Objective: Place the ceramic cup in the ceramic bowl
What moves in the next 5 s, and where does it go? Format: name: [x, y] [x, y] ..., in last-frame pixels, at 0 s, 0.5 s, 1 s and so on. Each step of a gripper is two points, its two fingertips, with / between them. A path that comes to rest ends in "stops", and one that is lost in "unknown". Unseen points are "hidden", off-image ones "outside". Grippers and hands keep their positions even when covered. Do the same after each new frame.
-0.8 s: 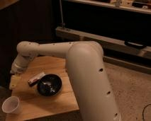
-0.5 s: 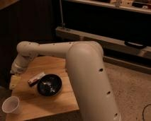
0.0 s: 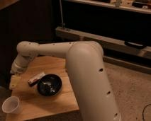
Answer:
robot's right gripper: [8, 89]/[8, 74] [8, 89]/[8, 74] [8, 89]/[8, 74] [10, 88]/[8, 73] [16, 86]/[7, 71] [18, 87]/[6, 73] [22, 86]/[4, 76] [20, 87]/outside [23, 88]/outside [24, 94]/[0, 95] [25, 102]/[2, 104]

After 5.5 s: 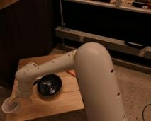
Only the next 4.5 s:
translucent plastic cup: [12, 105] [10, 102] [8, 99] [8, 85] [15, 75] [36, 78] [50, 81] [50, 80] [46, 79] [45, 78]
robot's right gripper: [28, 105]/[7, 106] [21, 106]/[13, 106] [14, 102]/[12, 102] [9, 89]/[8, 89] [19, 77]/[18, 77] [43, 81]/[41, 81] [56, 86]/[55, 85] [51, 81]/[51, 80] [49, 82]/[48, 81] [49, 81]/[45, 78]

